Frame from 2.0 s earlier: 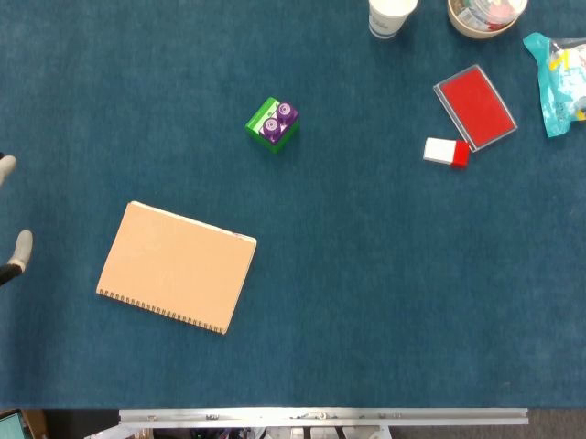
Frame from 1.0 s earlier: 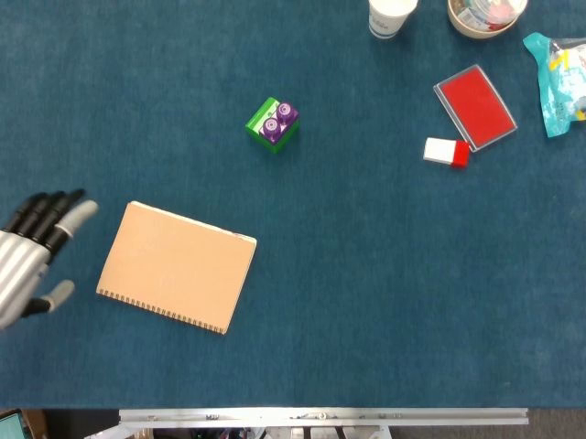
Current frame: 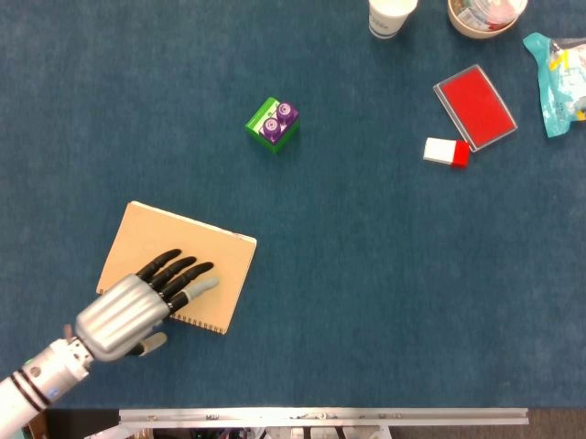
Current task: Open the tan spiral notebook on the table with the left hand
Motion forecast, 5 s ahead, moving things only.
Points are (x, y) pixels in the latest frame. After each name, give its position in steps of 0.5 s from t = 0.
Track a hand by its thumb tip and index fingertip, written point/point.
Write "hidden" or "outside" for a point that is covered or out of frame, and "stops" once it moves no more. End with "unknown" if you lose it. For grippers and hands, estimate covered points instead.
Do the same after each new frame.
tan spiral notebook: (177, 267) (177, 267) (177, 267) (183, 249) (181, 230) (180, 227) (180, 227) (180, 227) (182, 243) stops
left robot hand: (165, 337)/(217, 281) (184, 332)/(238, 279) (194, 328)/(246, 274) (218, 300)/(267, 242) (224, 243)/(268, 180) (203, 207)/(226, 146) (175, 206)/(162, 172) (148, 218)/(133, 186) (141, 252)/(126, 218) (192, 273)/(191, 209) (235, 287)/(254, 212)

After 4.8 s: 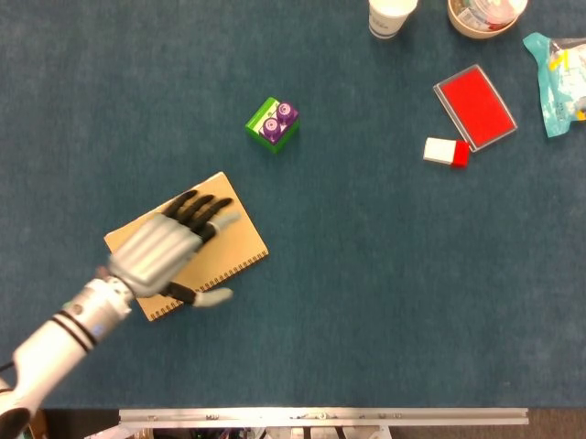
tan spiral notebook: (186, 246) (186, 246) (186, 246) (186, 246) (170, 235) (153, 222) (146, 217) (146, 217) (146, 217) (161, 221) (181, 225)
left robot hand: (231, 293)/(239, 215) (242, 280)/(277, 207) (261, 280)/(291, 207) (259, 271)/(286, 198) (242, 240)/(272, 168) (221, 208)/(250, 132) (195, 181)/(198, 105) (128, 208)/(105, 161) (102, 253)/(77, 215) (127, 283)/(105, 244) (147, 284)/(132, 231)

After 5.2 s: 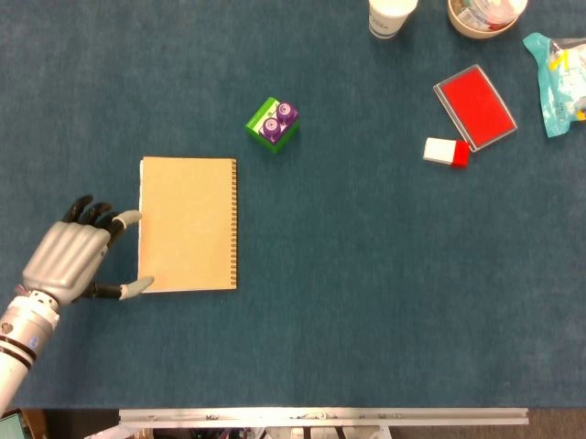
tan spiral notebook: (188, 225) (188, 225) (188, 225) (188, 225) (188, 225) (188, 223) (189, 221) (192, 220) (204, 222) (215, 227) (225, 230)
left robot hand: (152, 279)/(140, 215) (130, 265)/(170, 200) (138, 245)/(182, 190) (135, 238)/(179, 195) (151, 236)/(197, 203) (163, 235)/(213, 200) (179, 236)/(231, 197) (208, 243)/(257, 188) (243, 252)/(285, 190) (263, 282)/(310, 218) (275, 297)/(325, 230)

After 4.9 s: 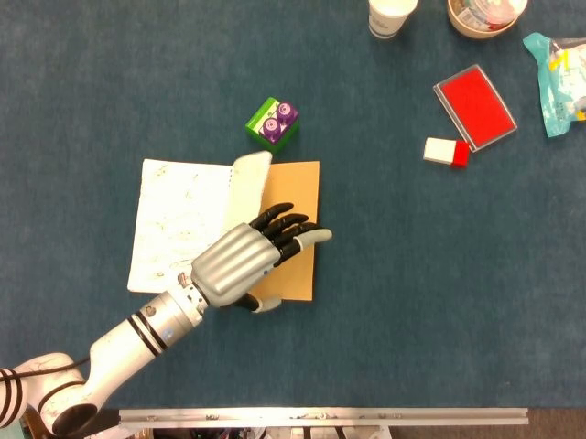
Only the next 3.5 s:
left robot hand: (279, 300)/(331, 234) (255, 284)/(305, 216) (175, 260)/(221, 192) (192, 266)/(238, 197) (246, 279)/(301, 216) (246, 272)/(298, 209) (143, 230)/(166, 146) (32, 242)/(9, 155)

